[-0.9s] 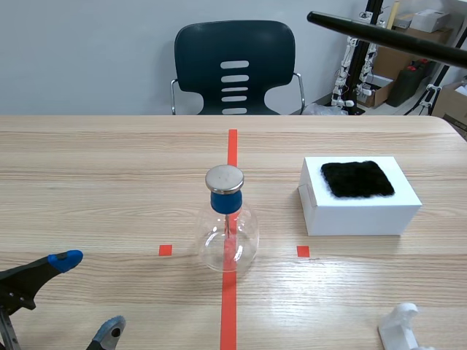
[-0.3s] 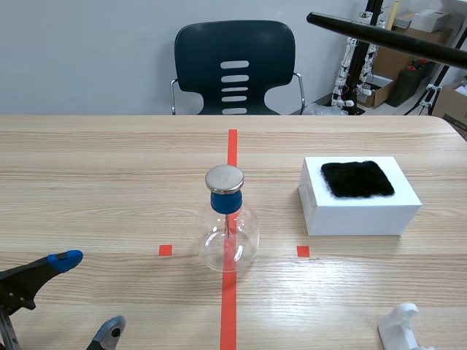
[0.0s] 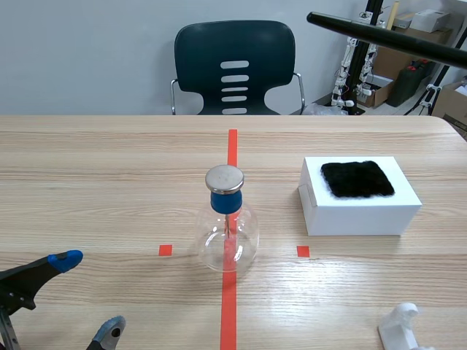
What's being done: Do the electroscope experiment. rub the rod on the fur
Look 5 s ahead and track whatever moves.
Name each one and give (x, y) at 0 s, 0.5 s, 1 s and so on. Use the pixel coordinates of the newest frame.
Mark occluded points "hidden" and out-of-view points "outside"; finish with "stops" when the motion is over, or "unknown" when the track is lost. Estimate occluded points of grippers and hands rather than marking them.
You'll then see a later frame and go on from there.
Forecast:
black rod: (394, 40) (414, 16) (412, 40) (409, 100) (415, 155) (415, 170) (417, 171) (418, 170) (418, 166) (417, 162) (405, 160)

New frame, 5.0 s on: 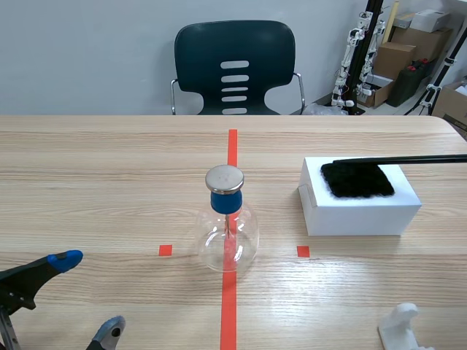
black rod: (405, 160) (414, 163) (403, 172) (410, 144) (427, 89) (414, 131) (410, 172) stops

